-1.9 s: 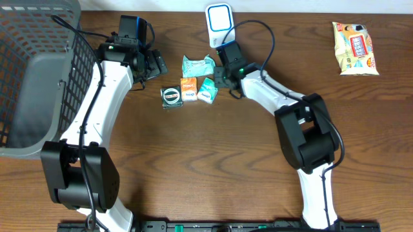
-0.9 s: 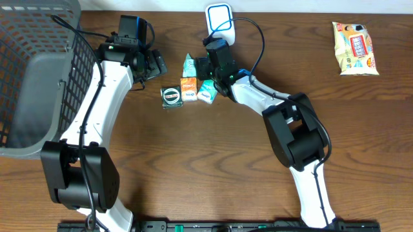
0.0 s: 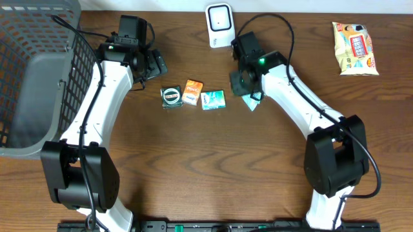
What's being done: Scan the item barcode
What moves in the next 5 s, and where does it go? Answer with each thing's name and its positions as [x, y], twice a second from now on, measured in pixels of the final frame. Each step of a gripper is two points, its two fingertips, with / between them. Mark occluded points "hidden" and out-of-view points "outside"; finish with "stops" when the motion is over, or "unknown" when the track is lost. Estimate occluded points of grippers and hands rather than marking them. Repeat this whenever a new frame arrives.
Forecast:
mint green wrapped packet: [251, 95] [246, 90] [245, 88] [247, 85] [248, 82] [248, 82] [249, 83] [250, 82] hidden [248, 79] [246, 89]
robot's right gripper: [240, 87]/[246, 86] [252, 102]/[256, 101] [256, 73]/[263, 73] [240, 83]/[255, 83] [232, 89]/[245, 84] [248, 86]/[248, 86] [253, 71]/[253, 71] [241, 79]/[254, 76] [249, 87]/[256, 83] [249, 81]/[249, 81] [245, 85]/[245, 85]

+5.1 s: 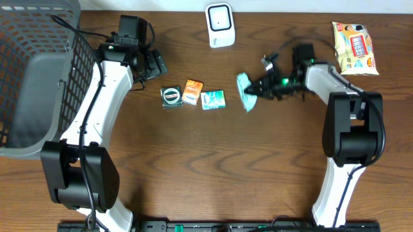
mint green wrapped packet: [246, 92] [251, 96] [255, 100] [256, 100] [246, 60] [241, 48] [245, 50] hidden [276, 77] stops
robot's right gripper: [247, 94]/[247, 94] [275, 78]/[284, 87] [249, 90]/[261, 93] [253, 95]/[253, 95] [244, 48]/[244, 48] [237, 42]/[237, 42] [240, 43]/[240, 43] [264, 48]/[264, 48] [261, 77]/[265, 74] [241, 86]/[253, 81] [278, 65]/[295, 66]

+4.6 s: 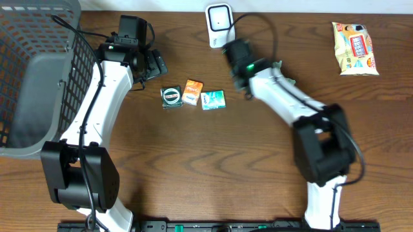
mint green wrapped packet: [276, 77] [277, 78] [277, 79] [277, 80] [275, 81] [274, 82] [274, 83] [274, 83] [271, 84] [261, 83] [256, 87]
robot's right gripper: [245, 76]/[260, 71] [278, 70]/[291, 72] [269, 75]/[270, 75] [271, 70]/[271, 70] [252, 86]/[261, 80] [232, 76]/[248, 70] [274, 70]/[295, 72] [273, 77]/[273, 77] [268, 75]/[268, 75] [261, 83]/[262, 82] [234, 96]/[250, 86]

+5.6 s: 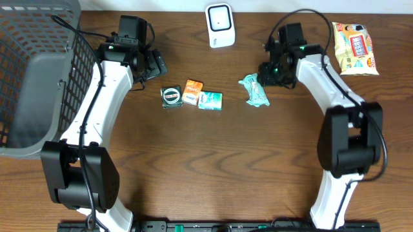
mint green wrapped packet: [254, 90] [251, 82] [239, 47] [225, 15] [234, 15] [279, 33] [326, 57] stops
robot's right gripper: [257, 80]/[269, 80] [253, 88]/[253, 88] [240, 37]/[241, 38] [227, 2]/[228, 2] [229, 13]/[229, 13] [302, 25]/[302, 25] [325, 49]/[350, 54] [290, 34]/[313, 36] [211, 85]/[228, 77] [210, 99]/[218, 94] [215, 110]/[223, 106]

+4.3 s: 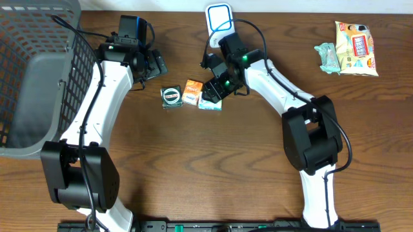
teal tissue pack: [210, 101] [210, 103] [210, 106] [213, 102] [219, 88] [225, 73] hidden [233, 17] hidden hidden [357, 47]
robot's right gripper: [204, 97]/[218, 87] [216, 112]/[222, 109] [212, 102]/[221, 99] [209, 111]/[218, 107] [243, 69]/[243, 69] [243, 66]/[243, 66] outside [240, 9]/[240, 9] [349, 51]/[365, 47] [284, 29]/[308, 23] [187, 84]/[198, 82]

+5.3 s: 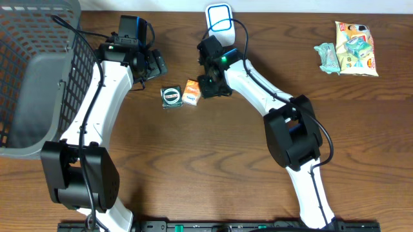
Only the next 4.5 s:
orange tissue pack: [192, 92] [192, 92] [216, 92] [237, 91] [240, 90] [240, 82] [242, 84] [246, 96] [247, 99] [243, 89]
robot's right gripper: [206, 93]/[216, 91] [198, 74]/[210, 71] [203, 94]/[214, 92] [232, 79]/[246, 75] [235, 91]/[238, 89] [238, 77]/[238, 77] [242, 96]/[242, 96] [269, 85]/[277, 91] [243, 95]/[253, 95] [243, 97]/[244, 98]

